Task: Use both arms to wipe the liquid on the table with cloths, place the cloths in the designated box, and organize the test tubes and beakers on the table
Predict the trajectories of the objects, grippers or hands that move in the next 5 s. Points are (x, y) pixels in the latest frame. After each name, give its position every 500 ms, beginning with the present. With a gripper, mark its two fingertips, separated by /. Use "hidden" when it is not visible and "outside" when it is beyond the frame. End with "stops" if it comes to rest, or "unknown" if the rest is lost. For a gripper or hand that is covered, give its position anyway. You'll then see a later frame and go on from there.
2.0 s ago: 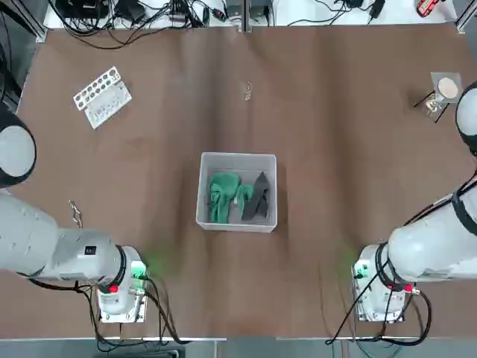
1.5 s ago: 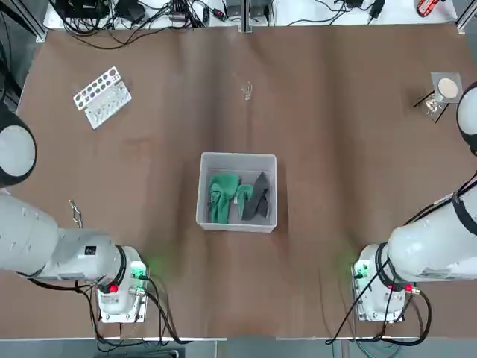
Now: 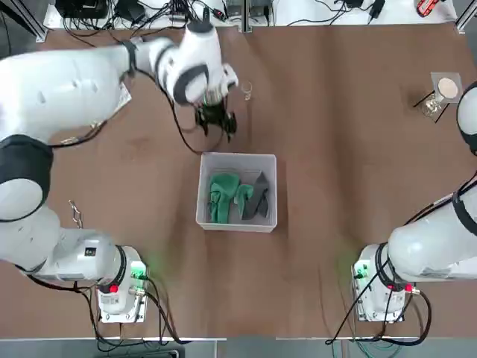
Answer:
green cloth: (222, 195) (222, 195) (222, 197) (221, 199) (221, 197) (213, 159) (189, 120) (168, 118) (175, 143) (172, 156) (143, 163)
left gripper: (206, 136)/(230, 142) (210, 175)/(232, 178) (214, 184)/(236, 188) (216, 186)/(231, 189) (221, 177)/(226, 177) (209, 139)/(214, 139) (182, 99)/(187, 99) (161, 99)/(165, 98) (170, 128)/(174, 127) (166, 145)/(171, 144) (133, 155)/(137, 154)

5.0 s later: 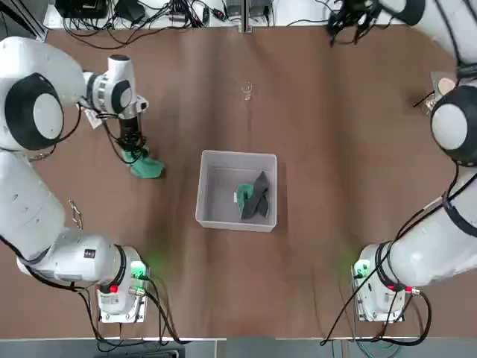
green cloth: (143, 163) (120, 168) (120, 162) (144, 146) (172, 136) (153, 143) (135, 151) (129, 155) (162, 139) (195, 123) (203, 112)
grey and green cloth: (254, 197) (254, 197) (254, 197) (254, 197) (253, 198) (250, 195) (248, 187) (258, 158) (297, 126) (336, 95) (349, 127)
left gripper: (133, 155)/(137, 154) (109, 159)/(113, 158) (114, 151)/(118, 150) (148, 130)/(153, 129) (175, 118)/(180, 117) (149, 130)/(153, 129) (124, 142)/(129, 140) (118, 146)/(122, 145) (157, 125)/(161, 125) (195, 104)/(200, 104) (196, 92)/(200, 92)
right gripper: (329, 28)/(332, 46) (283, 88)/(287, 103) (251, 146)/(256, 159) (245, 172)/(253, 184) (241, 181)/(250, 193) (240, 177)/(246, 184) (240, 168)/(243, 172) (249, 140)/(253, 143) (290, 107)/(294, 110) (331, 74)/(335, 77) (346, 109)/(350, 112)

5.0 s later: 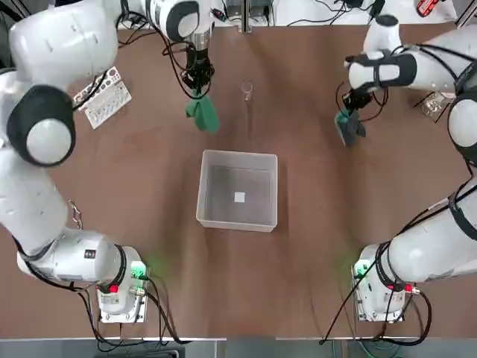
green cloth: (203, 112) (212, 154) (220, 186) stops
grey and green cloth: (349, 127) (358, 147) (373, 152) (367, 141) (352, 147) (353, 163) (369, 163) (366, 154) (340, 156) (346, 155) (365, 133)
clear test tube: (241, 84) hidden hidden (241, 84) (241, 84) (241, 84) (241, 84) (241, 84) (241, 84) (240, 82) (238, 71)
left gripper: (196, 92)/(200, 92) (207, 131)/(212, 132) (209, 155)/(223, 157) (199, 101)/(219, 99) (213, 76)/(229, 69) (224, 69)/(237, 60) (227, 79)/(239, 72) (230, 81)/(239, 75) (232, 79)/(238, 76) (232, 76)/(236, 73) (229, 65)/(234, 62)
right gripper: (346, 109)/(350, 112) (355, 129)/(358, 132) (372, 135)/(375, 138) (362, 125)/(365, 128) (341, 137)/(344, 140) (344, 149)/(347, 152) (365, 147)/(368, 150) (359, 136)/(362, 139) (331, 140)/(334, 143) (341, 139)/(344, 142) (361, 116)/(364, 119)

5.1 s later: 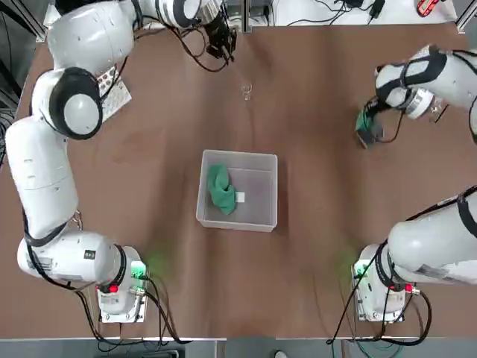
grey and green cloth: (369, 128) (341, 121) (314, 113) (289, 123) (269, 158) (249, 193) (249, 198) stops
clear test tube: (237, 69) (195, 60) (153, 52) (121, 51) (103, 64) (86, 77) (86, 77) (86, 78) (84, 80) (85, 86) (85, 89)
left gripper: (228, 63)/(233, 60) (186, 54)/(191, 51) (144, 44)/(150, 42) (112, 43)/(117, 41) (94, 55)/(99, 53) (75, 67)/(81, 64) (75, 67)/(81, 64) (76, 70)/(81, 67) (74, 72)/(79, 69) (70, 73)/(82, 67) (64, 62)/(83, 52)
right gripper: (364, 111)/(367, 114) (338, 102)/(341, 105) (312, 93)/(315, 96) (287, 101)/(291, 104) (265, 136)/(269, 139) (244, 170)/(247, 173) (244, 137)/(247, 151) (251, 89)/(253, 102) (256, 77)/(256, 86) (262, 79)/(259, 89) (261, 83)/(258, 99)

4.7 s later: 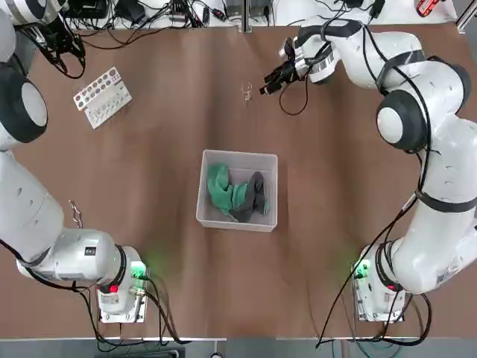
small glass beaker: (247, 91) (247, 91) (247, 91) (247, 91) (247, 91) (247, 91) (247, 91) (250, 86) (259, 74) (272, 59) (298, 49)
left gripper: (67, 74)/(84, 65) (62, 54)/(82, 44) outside outside outside outside outside outside outside outside outside
right gripper: (265, 78)/(261, 92) (258, 87)/(256, 104) (254, 88)/(253, 107) (252, 85)/(250, 104) (250, 81)/(248, 101) (246, 83)/(243, 103) (244, 87)/(241, 100) (245, 83)/(244, 92) (255, 70)/(253, 80) (268, 55)/(266, 65) (294, 45)/(293, 55)

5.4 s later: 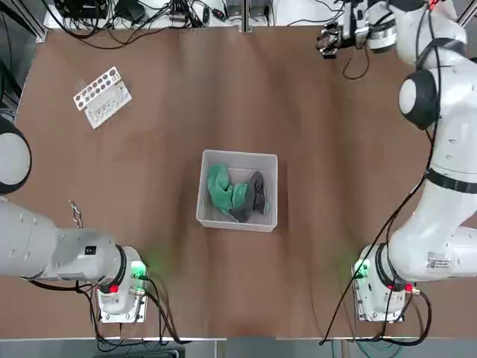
small glass beaker: (321, 42) (354, 40) (385, 47) (415, 53) (437, 61) (443, 69) (450, 77) (451, 81) (448, 84) (451, 84) (454, 84)
right gripper: (317, 38)/(316, 48) (350, 37)/(350, 46) (380, 43)/(380, 53) (410, 49)/(411, 59) (431, 56)/(432, 66) (439, 64)/(439, 74) (446, 72)/(447, 82) (447, 77)/(447, 87) (444, 79)/(445, 91) (453, 82)/(453, 97) (461, 84)/(461, 103)

